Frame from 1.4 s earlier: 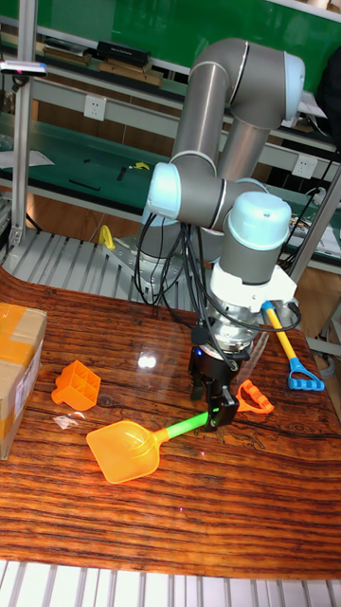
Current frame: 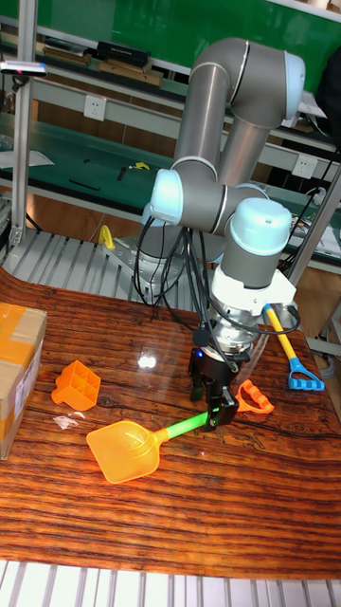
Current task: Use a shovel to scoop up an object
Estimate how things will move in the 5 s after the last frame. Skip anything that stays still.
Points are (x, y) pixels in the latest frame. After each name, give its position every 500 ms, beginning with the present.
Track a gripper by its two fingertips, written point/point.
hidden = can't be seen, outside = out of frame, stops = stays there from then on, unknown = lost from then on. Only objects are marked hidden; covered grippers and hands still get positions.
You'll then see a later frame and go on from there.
orange toy shovel with green shaft: (176, 431) (176, 431) (177, 431) (179, 424) (183, 413) (186, 402) (192, 403) (198, 405) (206, 407) (220, 409) (230, 410)
black two-finger gripper: (209, 430)/(196, 401) (209, 430)/(198, 407) (208, 430)/(201, 414) (209, 425)/(204, 413) (211, 418)/(208, 406) (213, 411)/(211, 399) (219, 413)/(217, 401) (225, 415)/(223, 403) (233, 416)/(231, 405) (246, 419)/(244, 407) (256, 421)/(254, 408)

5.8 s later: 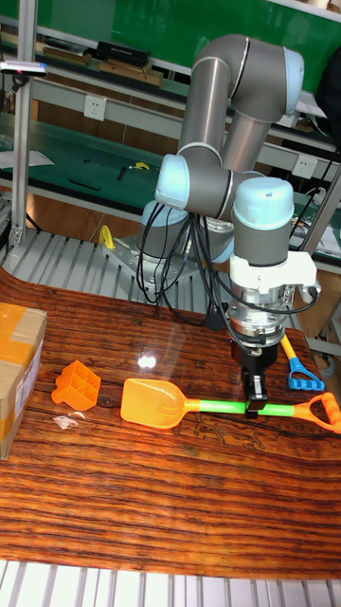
orange toy shovel with green shaft: (226, 407) (226, 408) (227, 409) (227, 410) (225, 409) (223, 408) (218, 405) (209, 400) (202, 397) (197, 395) (194, 394)
black two-finger gripper: (251, 418)/(250, 405) (252, 419)/(250, 406) (252, 420)/(251, 407) (253, 421)/(251, 408) (251, 420)/(249, 407) (248, 418)/(247, 405) (243, 415)/(241, 402) (233, 411)/(232, 398) (226, 409)/(225, 396) (221, 408)/(221, 395) (218, 407)/(218, 394)

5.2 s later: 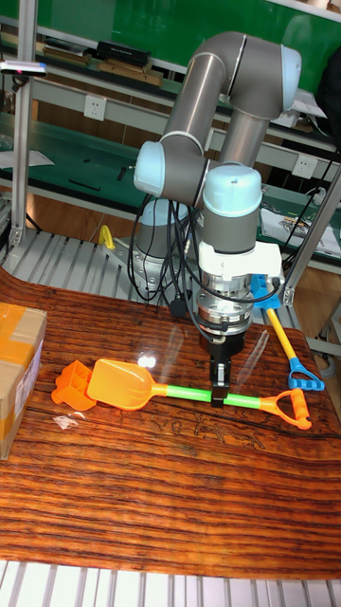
orange toy shovel with green shaft: (193, 393) (200, 395) (208, 396) (215, 397) (216, 398) (218, 398) (218, 399) (216, 400) (212, 401) (207, 402) (204, 402)
black two-finger gripper: (217, 407)/(217, 394) (224, 408)/(224, 395) (231, 408)/(230, 395) (237, 409)/(236, 396) (239, 409)/(237, 396) (241, 409)/(239, 396) (241, 409)/(239, 396) (239, 410)/(237, 398) (235, 411)/(233, 399) (230, 412)/(228, 400) (227, 412)/(225, 399)

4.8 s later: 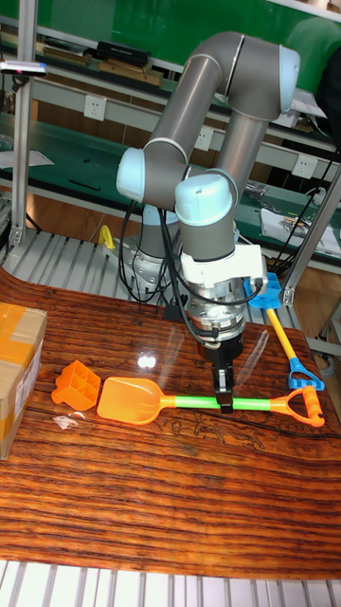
orange toy shovel with green shaft: (204, 402) (204, 401) (204, 400) (204, 400) (204, 400) (206, 399) (210, 399) (211, 399) (205, 399) (197, 400) (194, 401)
black two-finger gripper: (227, 413)/(225, 400) (227, 411)/(225, 399) (227, 410)/(225, 397) (227, 409)/(225, 396) (227, 409)/(225, 396) (229, 408)/(227, 395) (232, 408)/(230, 395) (233, 408)/(231, 395) (227, 408)/(225, 395) (219, 408)/(218, 395) (217, 409)/(215, 397)

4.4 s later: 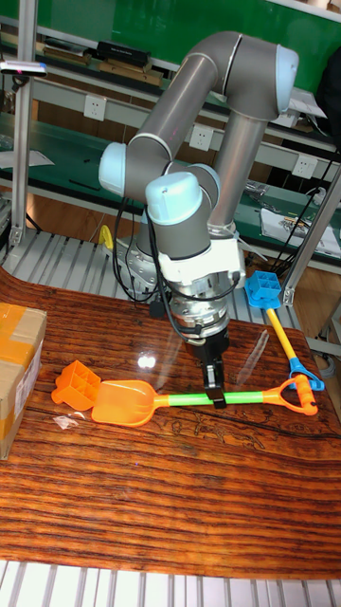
orange toy shovel with green shaft: (198, 400) (194, 401) (190, 401) (183, 399) (175, 396) (173, 395) (172, 395) (169, 396) (164, 396) stops
orange toy building block: (76, 386) (76, 385) (74, 385) (67, 382) (59, 380) (58, 379) (58, 379) (56, 378) stops
black two-finger gripper: (220, 408)/(218, 395) (217, 409)/(215, 396) (213, 410)/(212, 397) (206, 408)/(205, 395) (199, 405)/(197, 393) (198, 404)/(196, 391) (197, 404)/(195, 391) (194, 405)/(192, 393) (189, 406)/(188, 393) stops

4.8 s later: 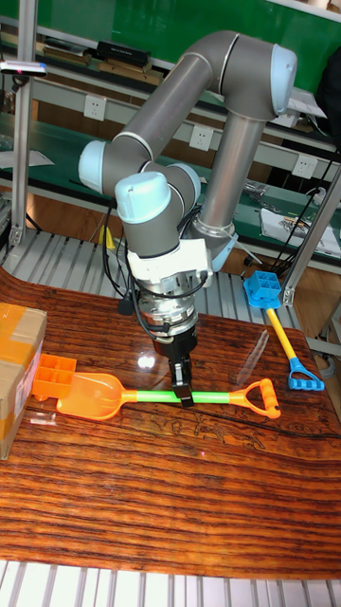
orange toy shovel with green shaft: (163, 396) (162, 397) (161, 398) (161, 398) (161, 398) (160, 398) (158, 399) (155, 400) (154, 400) stops
black two-finger gripper: (188, 406)/(186, 394) (187, 408)/(186, 395) (186, 409)/(186, 396) (186, 410)/(185, 397) (186, 409)/(185, 397) (185, 409)/(185, 397) (183, 411)/(183, 399) (181, 413)/(181, 400) (179, 413)/(180, 401) stops

